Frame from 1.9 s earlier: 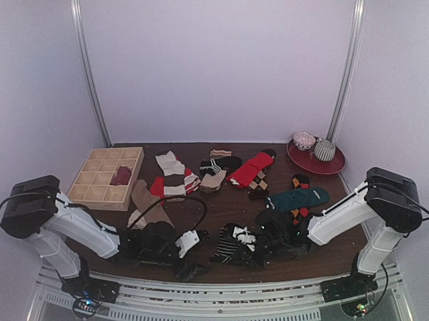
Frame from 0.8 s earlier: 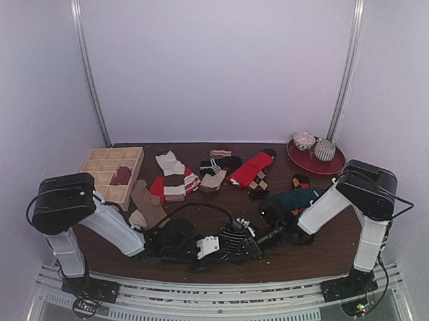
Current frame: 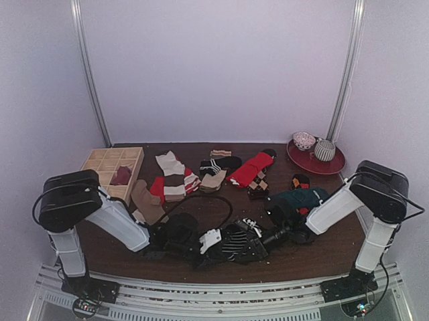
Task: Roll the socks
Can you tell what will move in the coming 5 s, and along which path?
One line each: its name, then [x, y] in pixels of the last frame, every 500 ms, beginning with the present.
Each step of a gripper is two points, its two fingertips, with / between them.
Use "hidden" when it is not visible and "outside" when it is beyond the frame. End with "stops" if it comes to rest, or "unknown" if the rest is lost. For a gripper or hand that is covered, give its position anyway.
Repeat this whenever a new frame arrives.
left gripper: [227, 258]/[225, 255] [227, 258]/[226, 254] [227, 257]/[226, 254] [227, 257]/[226, 253] [227, 257]/[226, 253] [223, 258]/[221, 253] [212, 260]/[205, 253] [215, 261]/[209, 253] [231, 257]/[226, 249] [231, 256]/[229, 252] [230, 258]/[228, 254]

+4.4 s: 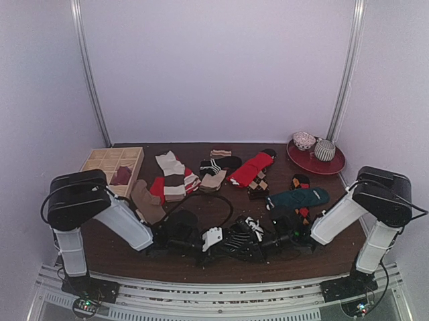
black sock with thin white stripes: [237, 240] [236, 242] [234, 244] [232, 245] [235, 250] [237, 254] [238, 254] [236, 253] stops
left gripper: [231, 255]/[229, 251] [230, 257]/[228, 254] [229, 259]/[228, 256] [229, 261]/[227, 258] [223, 262]/[220, 257] [226, 265]/[222, 259] [233, 267]/[231, 261] [232, 264]/[231, 261] [229, 263]/[227, 260] [227, 263]/[226, 259] [218, 267]/[213, 261]
right gripper: [235, 255]/[236, 252] [234, 259]/[236, 255] [234, 262]/[236, 259] [234, 266]/[235, 262] [237, 268]/[238, 264] [239, 269]/[240, 265] [242, 269]/[242, 264] [243, 263]/[245, 255] [242, 267]/[244, 259] [236, 269]/[237, 264] [237, 267]/[239, 263]

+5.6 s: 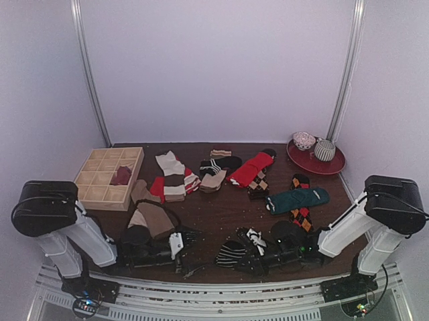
left gripper: [204, 269]/[202, 263] [216, 273]/[212, 265] [222, 272]/[219, 265] [226, 269]/[224, 264] [226, 266]/[225, 262] [224, 264]/[222, 261] [223, 267]/[220, 261] [223, 266]/[218, 259] [224, 266]/[221, 260] [225, 265]/[224, 261] [227, 263]/[226, 259]

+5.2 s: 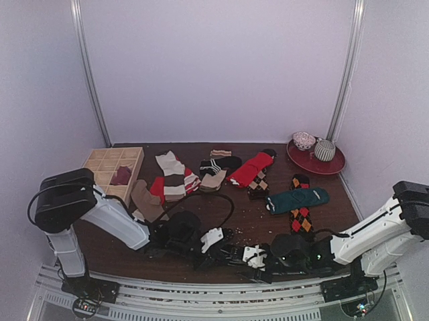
left gripper: [228, 262]/[227, 259] [226, 261]/[225, 258] [223, 265]/[219, 259] [215, 261]/[210, 254] [222, 262]/[220, 256] [225, 261]/[224, 257] [225, 260]/[224, 257] [224, 260]/[223, 257] [223, 260]/[222, 257] [220, 262]/[218, 257] [213, 266]/[207, 259]
right gripper: [238, 271]/[240, 263] [235, 268]/[237, 262] [235, 265]/[236, 261] [230, 262]/[231, 258] [230, 263]/[231, 259] [232, 263]/[232, 259] [239, 260]/[241, 253] [238, 264]/[240, 257] [232, 266]/[234, 261] stops

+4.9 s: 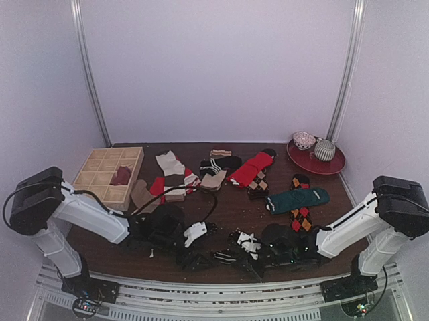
black sock with thin white stripes: [226, 257] [225, 256] [225, 256] [225, 256] [225, 256] [226, 256] [224, 247] [188, 208] [143, 178] [111, 167] [101, 166]
left gripper: [212, 266]/[206, 259] [215, 266]/[209, 259] [223, 264]/[220, 257] [226, 263]/[224, 257] [225, 262]/[225, 257] [226, 261]/[225, 257] [223, 251]/[222, 247] [188, 213]/[186, 209] [143, 184]/[141, 180] [113, 173]/[110, 170] [102, 171]/[100, 167]
right gripper: [232, 263]/[233, 259] [230, 264]/[232, 260] [230, 264]/[232, 260] [231, 264]/[232, 260] [231, 264]/[232, 260] [232, 265]/[233, 259] [245, 250]/[248, 244] [254, 240]/[258, 236] [254, 245]/[258, 241] [251, 250]/[255, 246] [252, 253]/[256, 248]

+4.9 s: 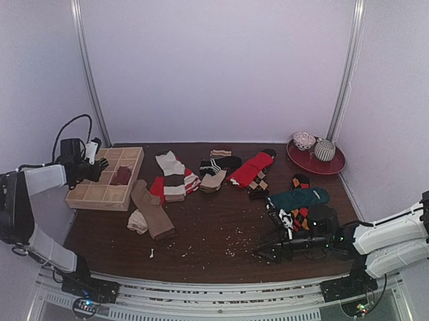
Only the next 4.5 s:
black sock with thin white stripes: [101, 165] [103, 179] stops
left gripper: [102, 169]/[100, 166] [105, 183]/[104, 179] [106, 182]/[104, 178] [106, 182]/[105, 178] [105, 183]/[105, 179] [102, 173]/[103, 168] [95, 172]/[97, 167] stops

